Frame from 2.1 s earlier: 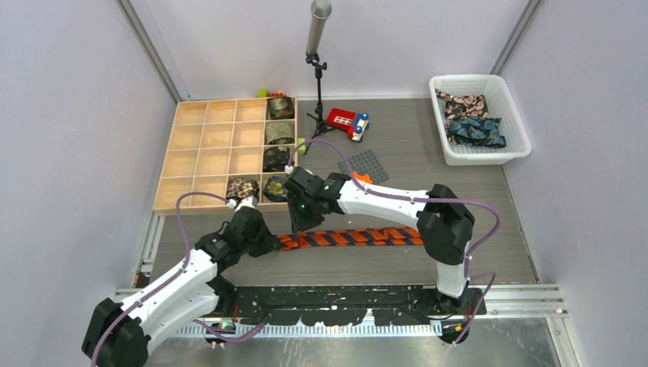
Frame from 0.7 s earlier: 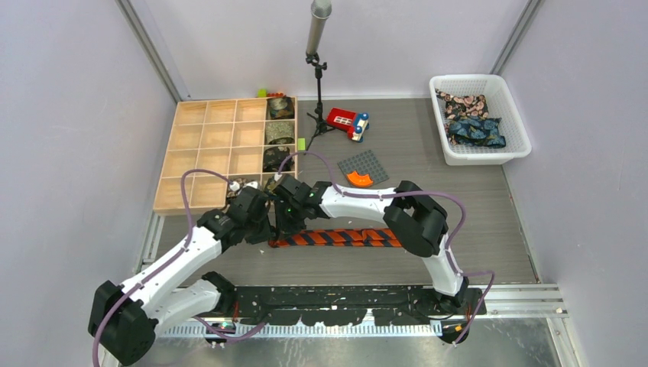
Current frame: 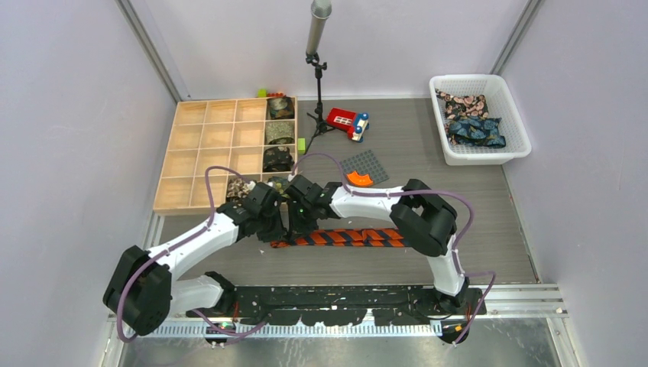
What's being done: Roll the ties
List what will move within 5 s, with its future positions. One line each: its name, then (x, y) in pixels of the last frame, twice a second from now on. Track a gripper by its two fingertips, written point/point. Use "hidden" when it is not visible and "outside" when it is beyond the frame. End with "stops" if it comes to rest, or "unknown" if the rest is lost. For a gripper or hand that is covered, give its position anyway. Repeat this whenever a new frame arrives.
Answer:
robot's left gripper: (285, 238)/(286, 237) (291, 238)/(293, 238) (288, 238)/(296, 237) (289, 239)/(295, 238) (287, 241)/(298, 239) (288, 243)/(294, 242) (287, 246)/(294, 245) (284, 249)/(293, 248) (273, 241)/(291, 239) (267, 241)/(280, 238) (269, 249)/(274, 248)

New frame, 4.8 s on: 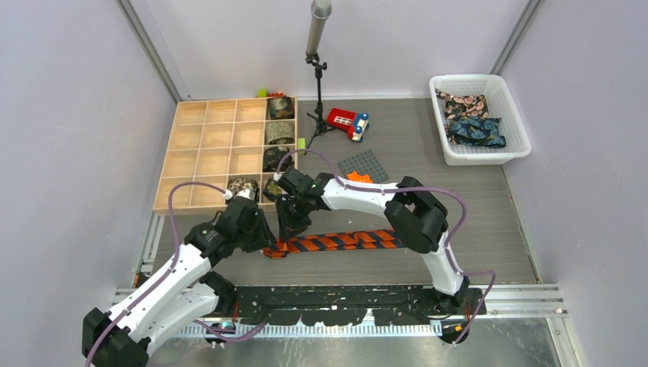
robot's left gripper: (267, 242)/(275, 240) (274, 260)/(277, 259) (281, 257)/(285, 256) (282, 253)/(285, 251) (282, 251)/(285, 249) (282, 250)/(285, 248) (282, 249)/(285, 248) (274, 249)/(280, 246) (256, 247)/(271, 240) (260, 240)/(272, 235) (268, 242)/(275, 238)
robot's right gripper: (281, 239)/(286, 238) (283, 240)/(290, 238) (283, 238)/(292, 236) (284, 239)/(294, 238) (290, 238)/(300, 239) (285, 235)/(295, 235) (284, 238)/(294, 239) stops

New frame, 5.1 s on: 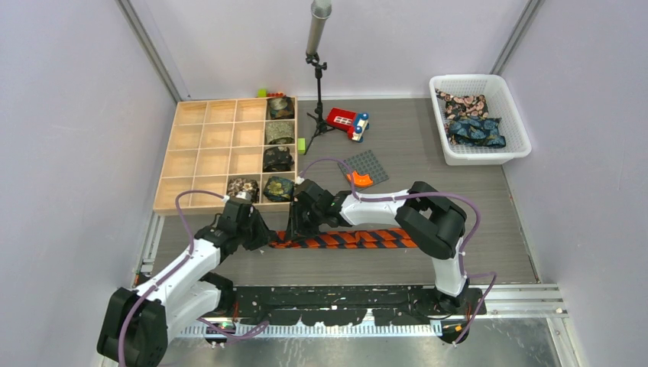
robot's left gripper: (270, 240)/(275, 238) (272, 239)/(274, 238) (269, 236)/(271, 235) (267, 232)/(269, 231) (271, 234)/(273, 233) (281, 235)/(283, 235) (290, 236)/(292, 236) (287, 236)/(303, 232) (294, 233)/(296, 232) stops
robot's right gripper: (285, 240)/(292, 240) (284, 233)/(293, 233) (284, 236)/(286, 236) (278, 237)/(280, 237) (279, 239)/(281, 240) (285, 243)/(287, 243) (297, 236)/(299, 236) (305, 232)/(310, 232) (300, 233)/(307, 234) stops

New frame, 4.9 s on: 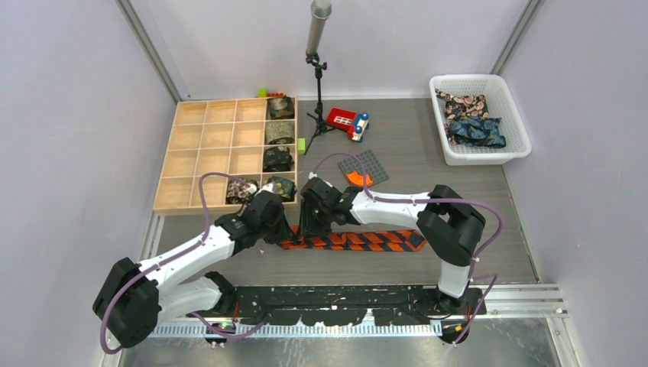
orange and navy striped tie: (353, 241) (353, 241) (352, 242) (350, 242) (350, 242) (350, 242) (349, 242) (344, 241) stops
robot's left gripper: (293, 235)/(294, 234) (293, 235)/(294, 235) (290, 235)/(297, 233) (265, 236)/(288, 231) (267, 250)/(286, 242) (276, 249)/(288, 242) (284, 245)/(286, 244) (276, 239)/(278, 238) stops
robot's right gripper: (298, 236)/(307, 237) (298, 235)/(305, 235) (298, 238)/(300, 238) (298, 241)/(300, 241) (298, 241)/(299, 242) (297, 242)/(299, 242) (297, 241)/(300, 241) (300, 235)/(306, 235) (302, 241)/(306, 241) (316, 226)/(320, 227) (353, 215)/(357, 216)

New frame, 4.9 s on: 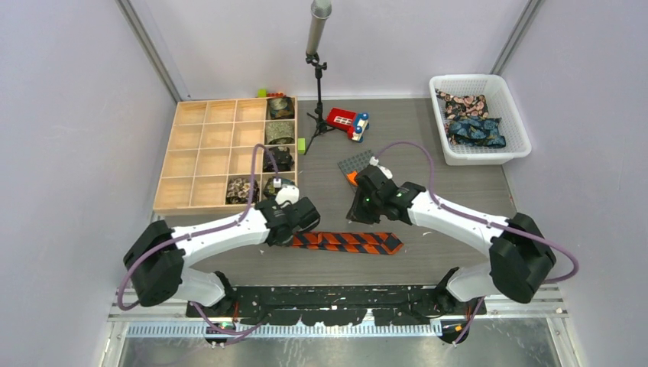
robot's left gripper: (273, 235)/(277, 236) (281, 237)/(284, 238) (290, 241)/(293, 242) (293, 241)/(301, 245) (294, 241)/(308, 247) (297, 238)/(314, 244) (283, 258)/(284, 258) (292, 261)/(293, 260) (297, 254)/(298, 254) (297, 247)/(297, 247) (297, 244)/(297, 243)
robot's right gripper: (348, 217)/(353, 218) (364, 209)/(368, 211) (372, 207)/(377, 209) (373, 208)/(377, 210) (370, 210)/(374, 212) (360, 207)/(364, 209) (320, 203)/(323, 204) (298, 219)/(300, 219) (297, 225)/(297, 225) stops

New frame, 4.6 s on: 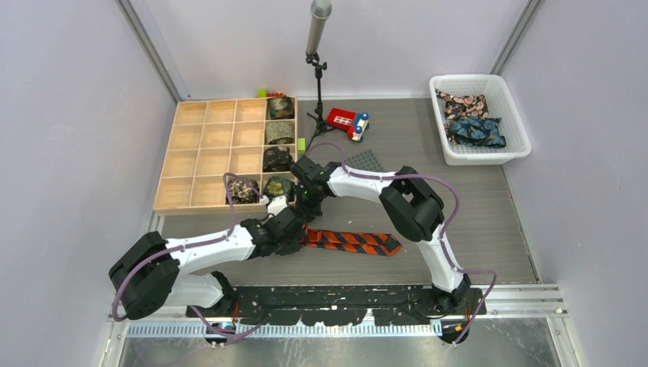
orange and navy striped tie: (340, 241) (340, 241) (340, 241) (340, 241) (340, 241) (340, 241) (340, 241) (340, 242) (338, 242) (333, 244) (326, 244)
robot's left gripper: (297, 245)/(297, 245) (296, 244)/(297, 244) (279, 251)/(285, 250) (259, 241)/(280, 238) (263, 236)/(287, 233) (272, 235)/(294, 231) (279, 239)/(297, 235) (291, 236)/(297, 234) (286, 238)/(292, 237) (279, 235)/(286, 235) (276, 233)/(283, 235)
robot's right gripper: (297, 226)/(297, 226) (296, 226)/(297, 226) (300, 213)/(308, 214) (299, 212)/(309, 213) (302, 229)/(309, 229) (305, 233)/(311, 234) (305, 234)/(310, 234) (304, 233)/(309, 234) (306, 233)/(312, 233) (315, 234)/(321, 234) (357, 214)/(362, 216)

